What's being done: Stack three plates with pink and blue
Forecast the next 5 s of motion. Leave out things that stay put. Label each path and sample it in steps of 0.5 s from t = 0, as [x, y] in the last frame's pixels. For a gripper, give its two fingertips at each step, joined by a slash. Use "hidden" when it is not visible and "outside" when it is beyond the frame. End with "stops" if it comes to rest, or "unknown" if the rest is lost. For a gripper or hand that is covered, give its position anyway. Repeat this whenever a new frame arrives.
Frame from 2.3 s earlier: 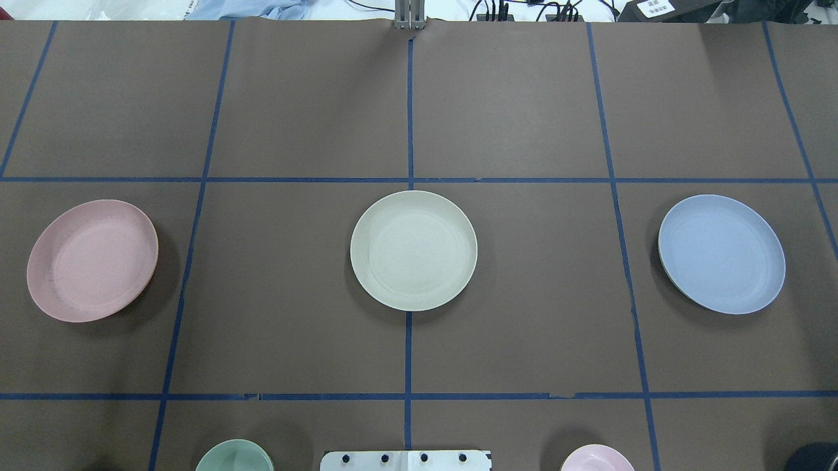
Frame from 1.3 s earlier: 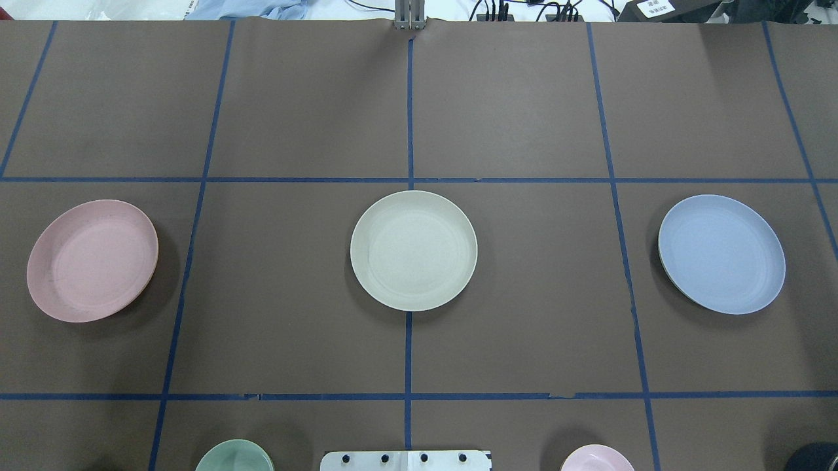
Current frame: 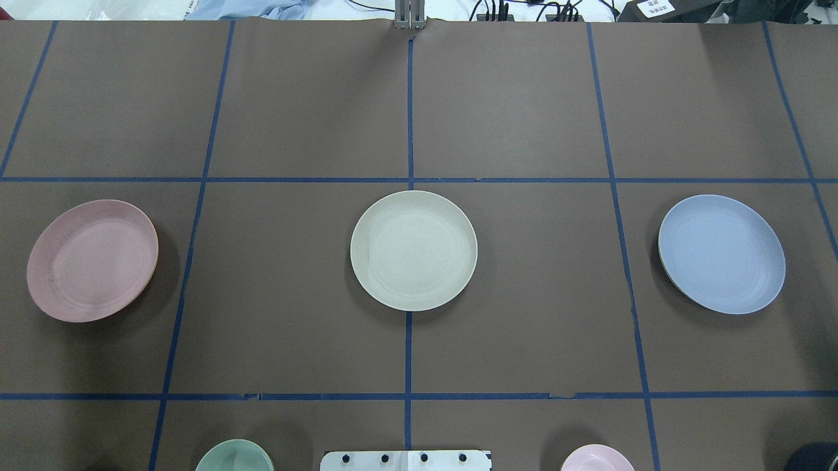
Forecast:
pink plate: [93, 260] [93, 260] [93, 261] [91, 269] [111, 279] [131, 249] [229, 203] [334, 211] [408, 235] [418, 251] [418, 254]
robot's left gripper: outside [1, 247]/[37, 254] [19, 258]/[43, 261] [39, 260]/[42, 260] [55, 261]/[57, 262] [74, 233]/[75, 233] [153, 185]/[155, 185] [300, 205]/[302, 205] [344, 235]/[346, 235] [353, 248]/[355, 248] [351, 246]/[359, 245]

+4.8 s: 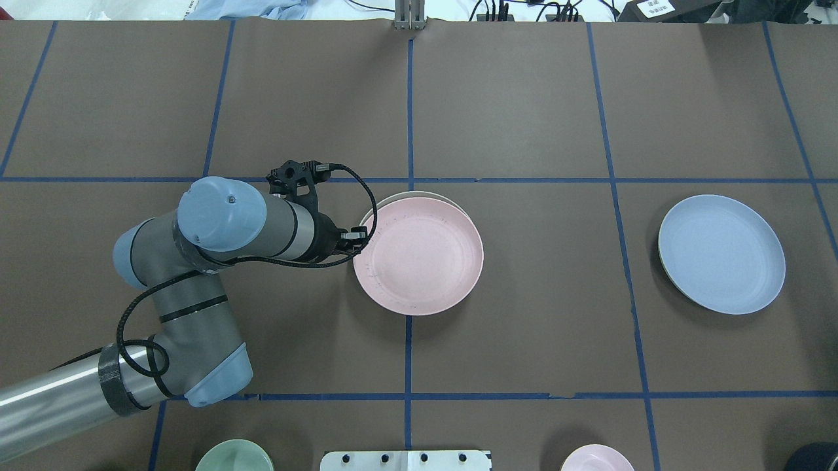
blue plate: [721, 254] [721, 254] [721, 254] [721, 254] [729, 254] [713, 243] [690, 229] [630, 220] [528, 219] [427, 217] [421, 232]
robot's left gripper: [352, 248]/[357, 247] [345, 243]/[361, 240] [287, 220]/[333, 223] [249, 211]/[298, 220] [249, 211]/[298, 221] [250, 211]/[299, 221] [248, 208]/[298, 217] [221, 183]/[270, 194] [95, 115]/[145, 141] outside/[18, 112] outside/[7, 113]
robot's right gripper: outside outside outside [780, 238]/[822, 229] [779, 249]/[802, 245] [776, 247]/[787, 245] [768, 237]/[771, 237] [691, 175]/[693, 175] [577, 154]/[579, 155] [491, 216]/[493, 217] [473, 256]/[476, 256]

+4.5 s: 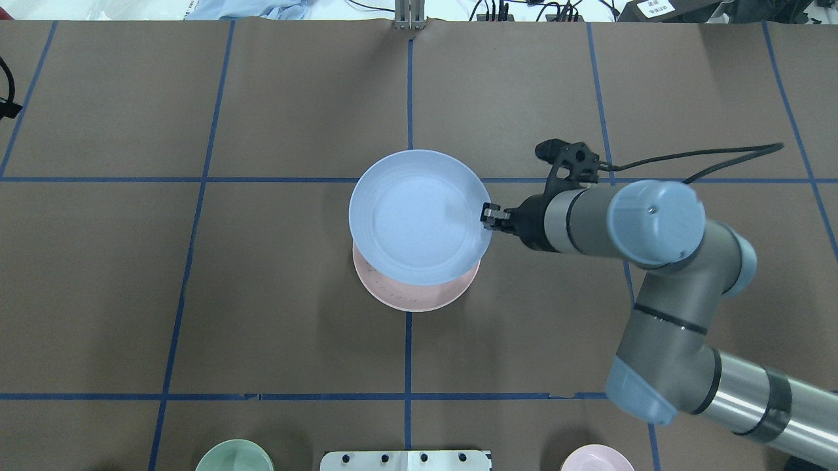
blue plate: [420, 217] [421, 233] [421, 248] stops
robot's left gripper: outside/[16, 112] outside/[7, 113] outside/[7, 114] outside/[5, 117] outside outside outside outside outside outside outside
robot's right gripper: [487, 222]/[490, 222] [474, 257]/[476, 257] [482, 254]/[485, 254] [465, 243]/[490, 247] [491, 191]/[543, 194] [633, 119]/[689, 106] [816, 135]/outside outside outside outside outside

